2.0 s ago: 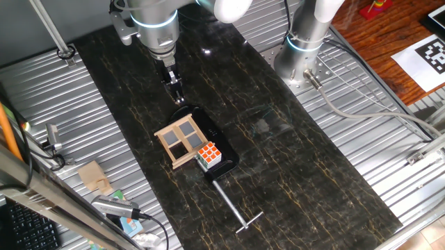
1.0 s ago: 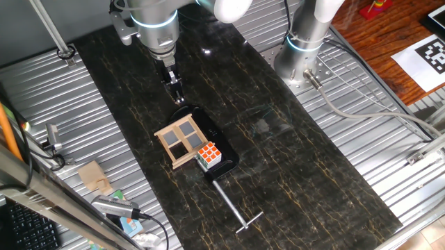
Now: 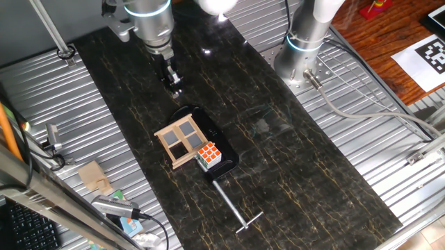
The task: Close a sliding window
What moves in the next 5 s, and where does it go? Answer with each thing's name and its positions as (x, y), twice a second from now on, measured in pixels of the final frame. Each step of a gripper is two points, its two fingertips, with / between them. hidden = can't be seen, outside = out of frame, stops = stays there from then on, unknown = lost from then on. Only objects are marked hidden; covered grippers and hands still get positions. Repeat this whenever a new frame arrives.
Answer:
gripper: (175, 96)/(167, 89) (172, 93)/(171, 92) (172, 92)/(172, 92) (169, 101)/(167, 99) (168, 116)/(162, 109) (169, 127)/(163, 119) (173, 135)/(164, 123) (177, 141)/(167, 129) (181, 148)/(169, 131) (182, 154)/(171, 137) (182, 157)/(172, 140)

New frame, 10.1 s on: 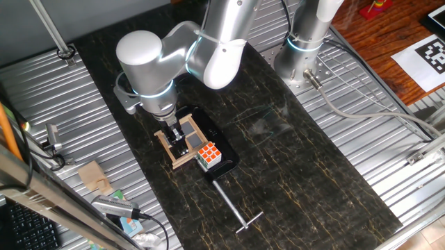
gripper: (182, 153)/(170, 137) (181, 153)/(171, 138) (179, 149)/(171, 137) (175, 144)/(172, 140) (175, 143)/(172, 139) (175, 143)/(172, 139) (175, 143)/(172, 139) (175, 143)/(172, 139) (174, 140)/(174, 140) stops

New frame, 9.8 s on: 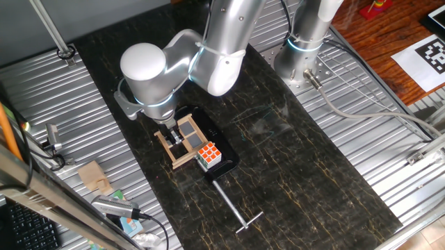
wooden sliding window sash: (171, 138) (172, 140) (172, 141) (173, 142) (175, 144) stops

